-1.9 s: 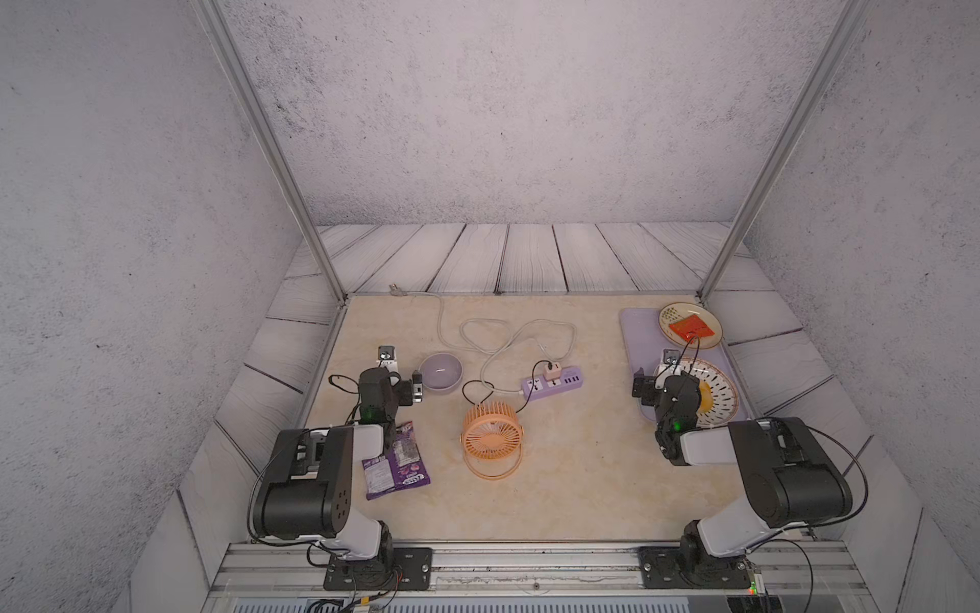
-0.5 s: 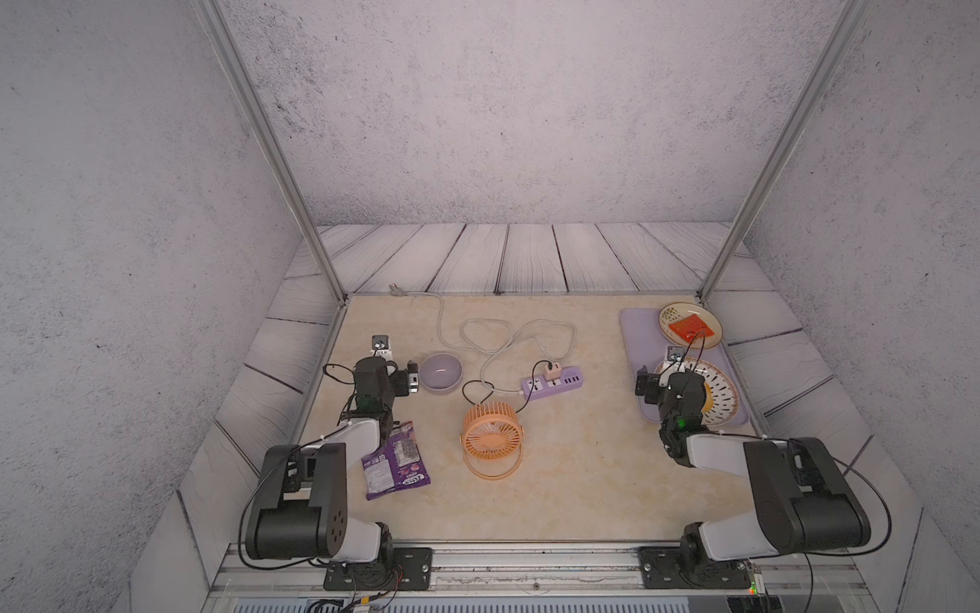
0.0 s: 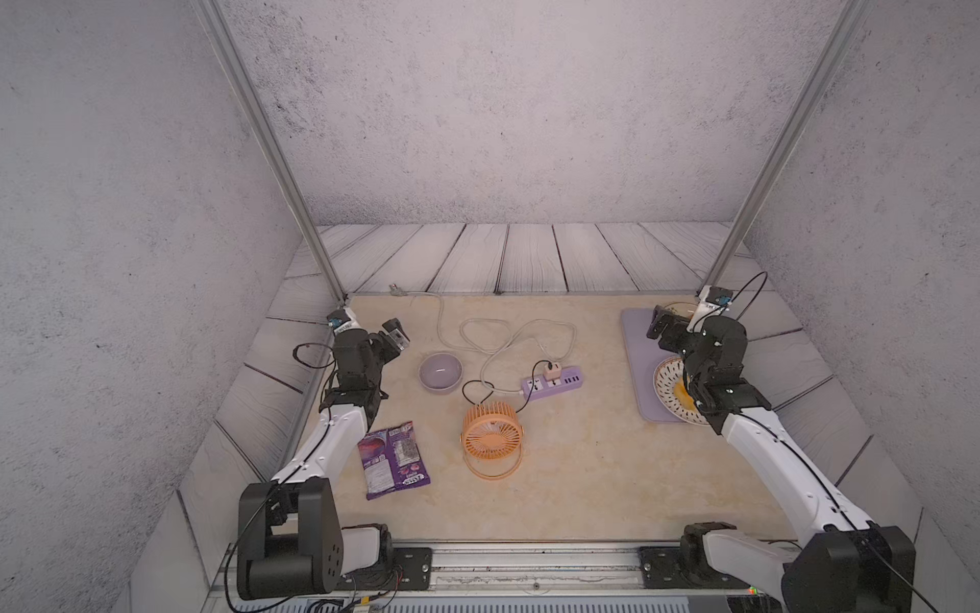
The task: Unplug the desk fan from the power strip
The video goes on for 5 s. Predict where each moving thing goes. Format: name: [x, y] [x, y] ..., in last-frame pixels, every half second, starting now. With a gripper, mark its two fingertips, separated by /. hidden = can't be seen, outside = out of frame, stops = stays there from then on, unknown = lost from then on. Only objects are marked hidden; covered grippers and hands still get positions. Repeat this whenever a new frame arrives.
purple power strip: [551, 383] [551, 383] [551, 383] [551, 383] [551, 383] [551, 383] [551, 383] [556, 385] [562, 388] [568, 390] [570, 391]
pink plug adapter: [553, 371] [553, 371] [553, 371] [553, 371] [553, 371] [553, 371] [553, 371] [558, 373] [564, 375] [569, 377] [571, 379]
left gripper: [397, 319]/[384, 325] [461, 321]/[446, 315] [508, 334]/[495, 321] [525, 360]/[515, 347] [535, 376]/[526, 366] [537, 385]/[529, 374] [539, 393]/[531, 381] [543, 398]/[535, 384] [548, 403]/[540, 387] stops
right gripper: [648, 334]/[658, 306] [634, 358]/[625, 335] [626, 379]/[606, 359] [630, 391]/[609, 368] [632, 396]/[609, 373] [632, 400]/[609, 376] [632, 403]/[609, 378] [632, 406]/[609, 382] stops

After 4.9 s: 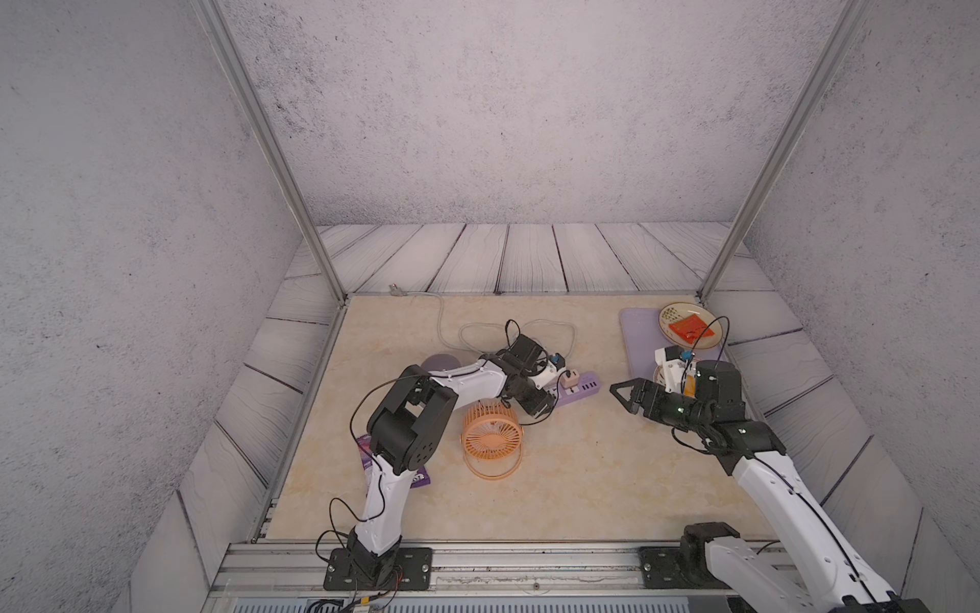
right gripper: [631, 411]/[609, 388] [631, 411]/[609, 388] [631, 411]/[608, 388] [629, 412]/[606, 389] [626, 411]/[606, 391] [621, 411]/[603, 393] [605, 406]/[592, 390] [587, 397]/[577, 382] [577, 395]/[567, 379] stops

